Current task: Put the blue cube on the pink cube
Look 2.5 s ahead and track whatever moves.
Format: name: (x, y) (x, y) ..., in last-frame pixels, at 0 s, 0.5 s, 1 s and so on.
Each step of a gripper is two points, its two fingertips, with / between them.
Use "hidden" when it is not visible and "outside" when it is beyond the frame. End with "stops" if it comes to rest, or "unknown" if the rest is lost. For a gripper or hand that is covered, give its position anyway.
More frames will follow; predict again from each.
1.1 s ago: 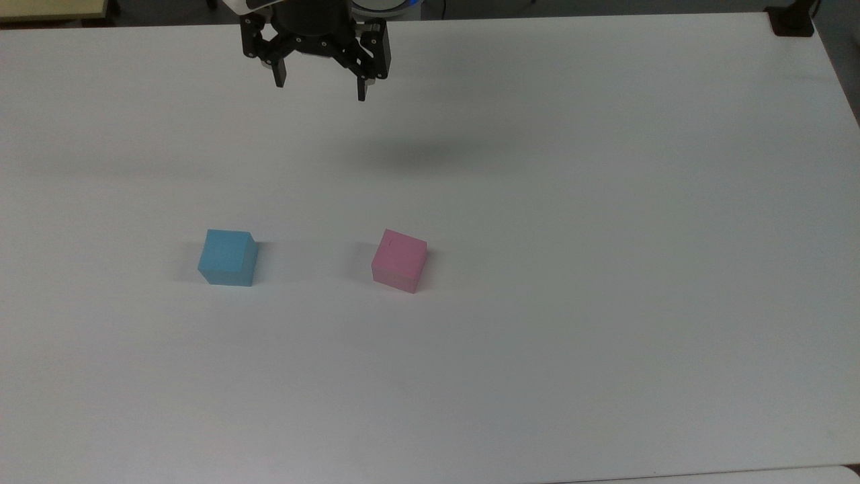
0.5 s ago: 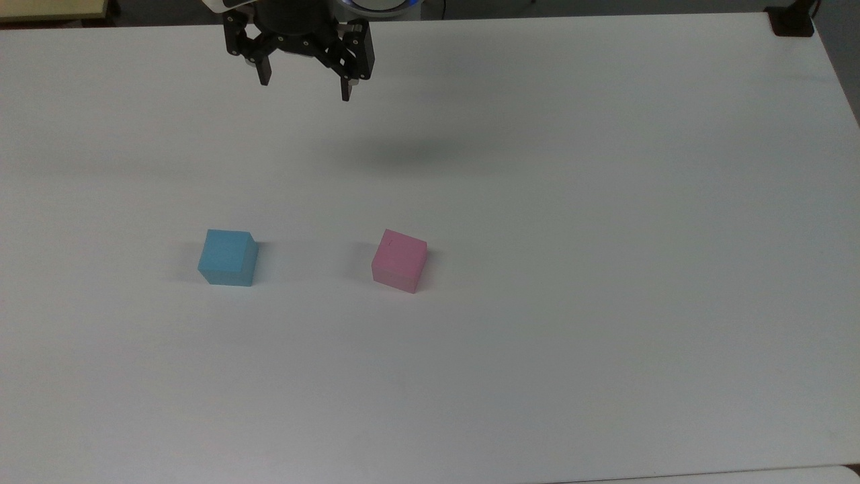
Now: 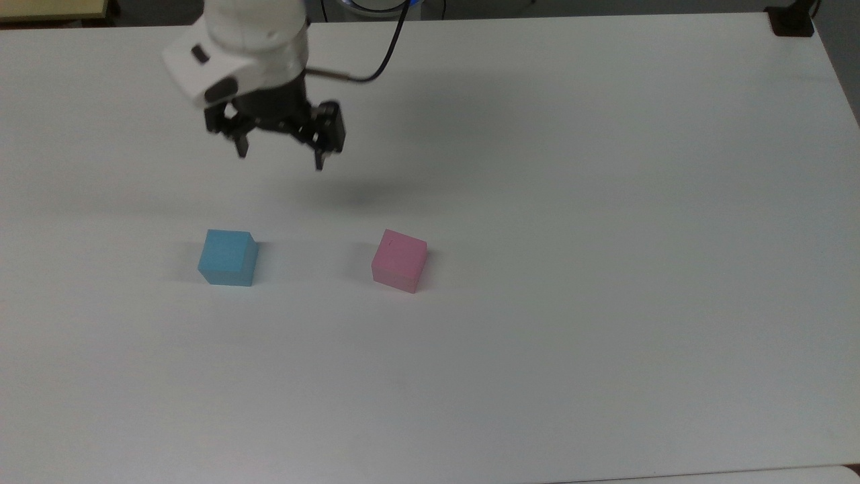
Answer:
blue cube: (227, 257) (227, 257) (236, 258) (255, 258) (355, 241) (390, 241)
gripper: (247, 152)/(316, 163) (200, 214)/(262, 228) (206, 248)/(256, 259) (235, 249)/(271, 257) (342, 232)/(378, 240) (372, 229)/(420, 241)

